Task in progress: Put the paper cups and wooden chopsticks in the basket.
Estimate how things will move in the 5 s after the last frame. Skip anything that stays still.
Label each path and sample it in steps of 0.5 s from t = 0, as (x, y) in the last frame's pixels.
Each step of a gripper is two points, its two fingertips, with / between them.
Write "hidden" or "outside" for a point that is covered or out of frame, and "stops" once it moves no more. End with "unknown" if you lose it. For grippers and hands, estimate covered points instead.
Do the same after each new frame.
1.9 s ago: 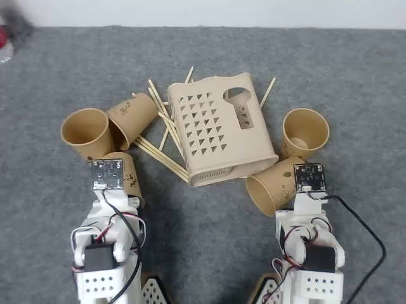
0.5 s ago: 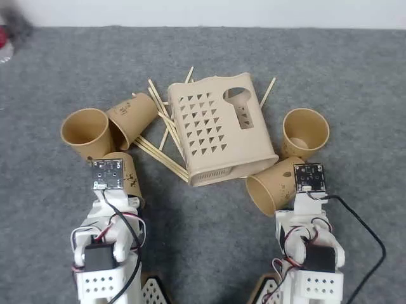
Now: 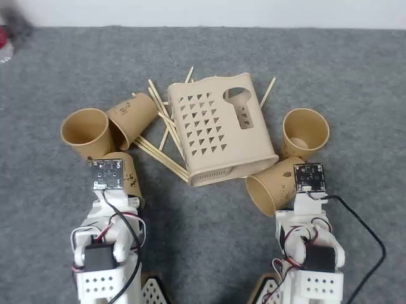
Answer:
brown paper cup: (122, 182) (122, 182) (122, 182) (122, 182) (122, 182) (123, 182) (124, 181) (125, 180) (126, 178) (127, 176) (128, 175)
left gripper: (112, 176)/(119, 176) (112, 176)/(119, 176) (112, 176)/(119, 176) (112, 176)/(119, 176) (113, 176)/(120, 176) (116, 175)/(123, 175) (119, 175)/(126, 175) (120, 173)/(128, 174) (120, 171)/(128, 172) stops
right gripper: (301, 177)/(308, 177) (301, 177)/(308, 177) (301, 177)/(308, 177) (301, 177)/(308, 177) (301, 177)/(308, 177) (301, 177)/(308, 177) (301, 177)/(308, 177) (304, 173)/(312, 173) (312, 163)/(323, 161) (320, 153)/(333, 150) (311, 130)/(330, 127)

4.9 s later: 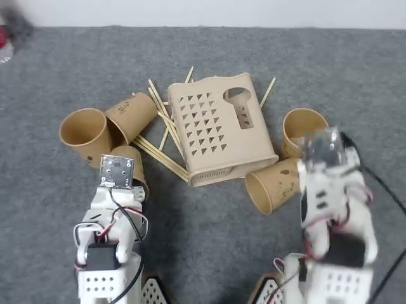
beige plastic basket: (222, 129) (222, 129) (221, 130) (219, 129) (236, 112) (285, 122) (339, 174) (376, 164) (377, 177) (370, 174) (347, 167)
brown paper cup: (278, 185) (278, 185) (278, 185) (278, 185) (278, 185) (278, 185) hidden (278, 185) (278, 185) (278, 185) (255, 175)
brown paper cup: (128, 175) (128, 175) (128, 175) (128, 175) (128, 175) (128, 175) (128, 175) (128, 175) (128, 175) (128, 175) (145, 178)
left gripper: (119, 168)/(127, 169) (119, 168)/(127, 169) (119, 168)/(127, 169) (119, 168)/(127, 169) (119, 168)/(127, 169) (119, 168)/(127, 169) (119, 168)/(127, 169) (119, 168)/(127, 169) (119, 168)/(127, 169) (119, 168)/(127, 169) (127, 156)/(139, 158)
right gripper: (321, 134)/(339, 131) (269, 113)/(291, 109) (235, 101)/(257, 96) (231, 98)/(249, 93) (260, 73)/(283, 63) (331, 92)/(362, 82) (389, 186)/(405, 191) (405, 175)/(405, 185) (403, 180)/(405, 189) (394, 165)/(405, 172) (377, 161)/(396, 162)

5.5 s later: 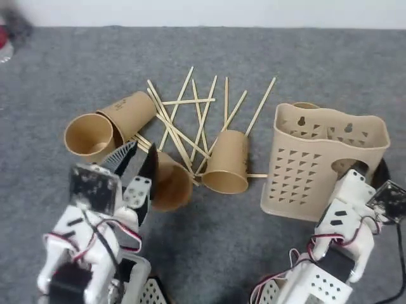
beige plastic basket: (324, 161) (313, 161) (304, 159) (304, 157) (305, 158) (304, 158) (299, 157) (299, 157) stops
brown paper cup: (167, 181) (181, 199) stops
left gripper: (136, 141)/(154, 144) (215, 119)/(237, 128) (260, 113)/(286, 120) (248, 120)/(265, 120) (251, 127)/(260, 127) (257, 128)/(265, 129) (259, 124)/(267, 125) (260, 128)/(268, 129) (255, 139)/(265, 141) (236, 103)/(263, 105) (124, 69)/(162, 69)
right gripper: (362, 163)/(383, 158) (351, 159)/(371, 153) (341, 153)/(360, 145) (341, 150)/(360, 141) (340, 146)/(365, 142) (334, 142)/(370, 146) (319, 160)/(361, 159) (328, 176)/(372, 173) (353, 182)/(405, 188) (348, 161)/(390, 160) (336, 168)/(362, 171)

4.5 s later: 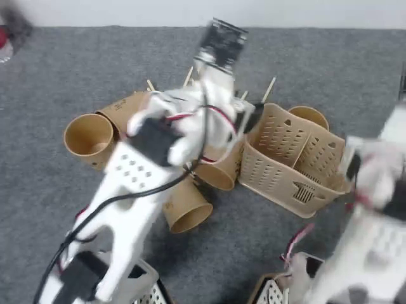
beige plastic basket: (298, 160) (298, 160) (318, 146) (338, 132) (365, 151) (354, 146) stops
brown paper cup: (91, 141) (91, 141) (89, 147) (88, 152) (87, 154) (88, 154) (89, 153) (90, 140) (89, 140) (112, 125) (142, 106)
brown paper cup: (304, 132) (304, 132) (304, 124) (303, 116) (305, 105) stops
left gripper: (236, 103)/(263, 105) (124, 69)/(162, 69) (113, 115)/(140, 116) (101, 161)/(118, 163) (104, 162)/(117, 164) (107, 162)/(117, 163) (110, 160)/(117, 161) (111, 146)/(119, 146) (106, 150)/(113, 153) (126, 139)/(133, 143) (152, 125)/(159, 129)
right gripper: (348, 161)/(390, 160) (336, 168)/(362, 171) (363, 158)/(384, 161) (391, 149)/(405, 152) (405, 160)/(405, 165) (405, 165)/(405, 171) (405, 155)/(405, 166) (383, 160)/(405, 168) (384, 162)/(405, 170) outside outside

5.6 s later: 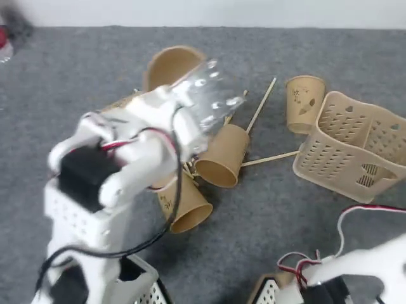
brown paper cup: (177, 83) (301, 80) (373, 104) (387, 125) (388, 136) (389, 147) stops
brown paper cup: (222, 156) (222, 156) (222, 156) (222, 156) (222, 156) (222, 156) (222, 156) (222, 156) (224, 155) (232, 148) (238, 125)
left gripper: (184, 108)/(190, 112) (303, 106)/(309, 112) (370, 126)/(376, 132) (359, 125)/(367, 134) (320, 105)/(333, 119) (281, 85)/(298, 105) (213, 128)/(231, 144) (186, 154)/(205, 173) (199, 153)/(211, 173) (211, 152)/(217, 158) (210, 123)/(218, 127)

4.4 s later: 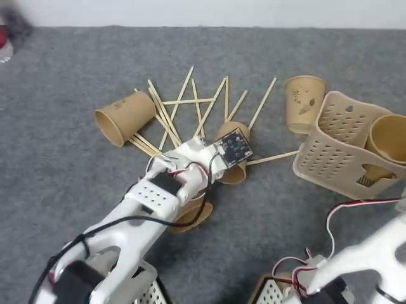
brown paper cup: (231, 153) (237, 129) (242, 106) (254, 87) (277, 106) (281, 107) (282, 109) hidden hidden hidden (391, 144)
left gripper: (211, 158)/(217, 165) (210, 129)/(218, 133) (209, 99)/(218, 102) (222, 89)/(231, 91) (243, 103)/(251, 106) (248, 107)/(258, 110) (241, 90)/(258, 98) (190, 65)/(227, 75) (170, 61)/(210, 70) (160, 61)/(199, 69) (136, 77)/(174, 83)
right gripper: outside outside (367, 129)/(396, 127) (299, 125)/(331, 118) (291, 103)/(322, 97) (301, 108)/(315, 106) (309, 102)/(320, 101) (368, 113)/(377, 112) (384, 122)/(395, 122) (387, 130)/(399, 130) (366, 146)/(381, 146)

